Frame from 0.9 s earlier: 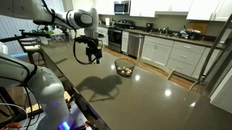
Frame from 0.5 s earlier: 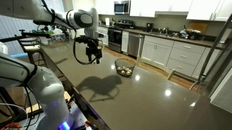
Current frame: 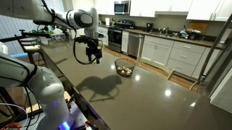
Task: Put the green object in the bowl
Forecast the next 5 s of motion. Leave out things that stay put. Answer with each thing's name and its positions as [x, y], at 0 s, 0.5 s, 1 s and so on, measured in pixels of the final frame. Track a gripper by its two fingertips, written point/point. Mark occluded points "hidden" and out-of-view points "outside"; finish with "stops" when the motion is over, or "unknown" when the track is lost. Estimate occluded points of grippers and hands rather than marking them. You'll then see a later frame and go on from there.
small yellowish-green object: [94, 62] [94, 62] [94, 62] [94, 62] [94, 62] [94, 62] [94, 62] [94, 62] [95, 62] [95, 61] [96, 57]
black robot gripper: [90, 61]/[98, 64] [90, 61]/[98, 64] [91, 56]/[99, 58] [91, 52]/[100, 53] [89, 51]/[98, 52] [88, 53]/[97, 53] [89, 55]/[98, 56] [90, 59]/[98, 59] [93, 61]/[97, 61] [94, 61]/[97, 61] [95, 57]/[98, 57]

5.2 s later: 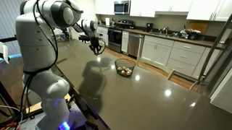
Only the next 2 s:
small yellowish-green object: [97, 55] [107, 50] [115, 52] [119, 52] [121, 51]
black robot gripper: [95, 55]/[98, 55] [105, 50]/[108, 50] [114, 52]/[117, 52] [118, 52]/[121, 53] [119, 51]/[122, 51]

